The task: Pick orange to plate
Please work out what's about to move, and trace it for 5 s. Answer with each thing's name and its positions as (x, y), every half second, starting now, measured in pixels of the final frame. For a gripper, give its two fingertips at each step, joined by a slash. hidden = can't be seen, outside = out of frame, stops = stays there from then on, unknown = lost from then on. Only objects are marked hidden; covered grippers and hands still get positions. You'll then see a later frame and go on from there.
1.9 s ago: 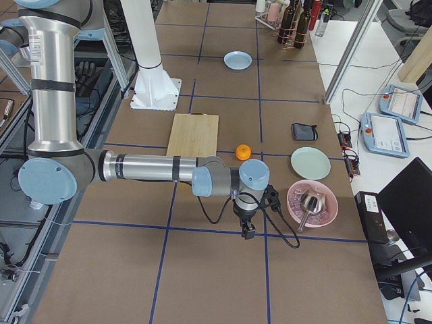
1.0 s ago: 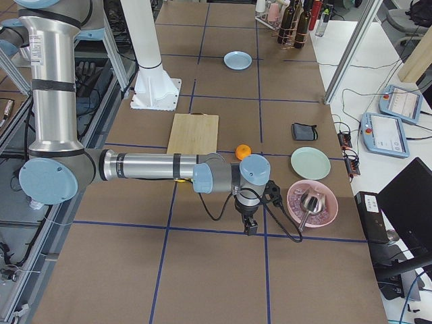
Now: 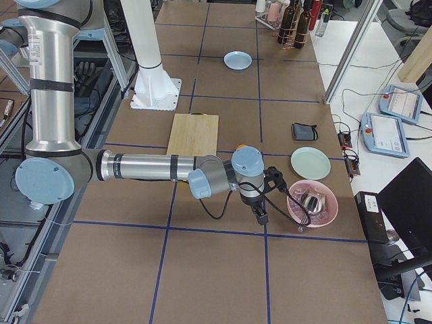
light blue plate: (238, 61) (238, 61) (238, 61) (238, 61) (238, 61) (238, 61) (240, 62) (244, 72) (248, 85) (245, 95) (244, 98)
robot's left gripper: outside outside (242, 14)/(240, 17) (240, 35)/(240, 39) (241, 50)/(242, 53) (240, 53)/(241, 55) (240, 55)/(241, 56) (243, 57)/(243, 57) (246, 76)/(246, 76) (242, 88)/(242, 88) (240, 86)/(242, 89)
robot's right gripper: (250, 200)/(261, 221) (248, 201)/(259, 221) (247, 202)/(257, 223) (245, 207)/(256, 228) stops

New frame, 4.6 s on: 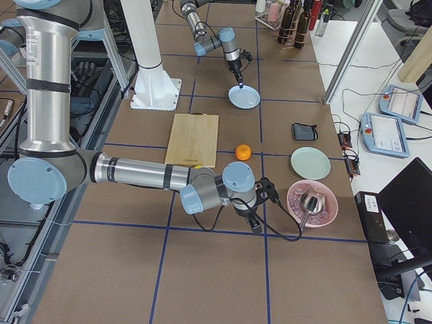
robot's left gripper: (241, 88)/(241, 88) (240, 82)/(242, 87) (245, 51)/(244, 59) (257, 14)/(253, 22) outside/(249, 1) outside stops
robot's right gripper: (244, 209)/(255, 229) (246, 206)/(257, 227) (250, 198)/(263, 217) (251, 194)/(264, 213) (261, 177)/(274, 196) (261, 144)/(271, 161) (254, 129)/(261, 143) (248, 136)/(254, 149) (245, 141)/(251, 154) (243, 146)/(248, 158) (241, 148)/(247, 159)

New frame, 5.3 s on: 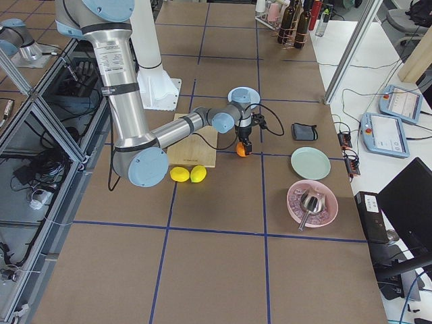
orange: (244, 149) (247, 117) (248, 99) (248, 90) (247, 92) (246, 94) stops
robot's right gripper: (242, 146)/(247, 155) (246, 116)/(250, 125) (249, 90)/(251, 98) (248, 88)/(249, 95) (245, 93)/(246, 99) (247, 90)/(249, 98) (266, 90)/(271, 100) (277, 114)/(287, 127) (262, 172)/(271, 190) (236, 206)/(242, 227) (235, 202)/(239, 224)

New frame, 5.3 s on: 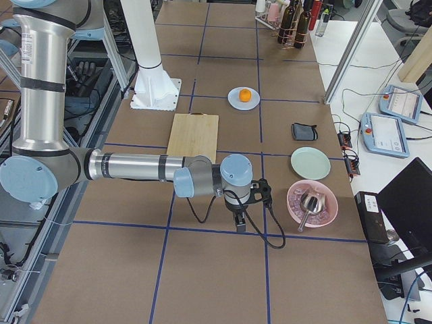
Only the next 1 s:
robot's right gripper: (235, 204)/(240, 227) (232, 213)/(236, 237) (232, 214)/(236, 238)

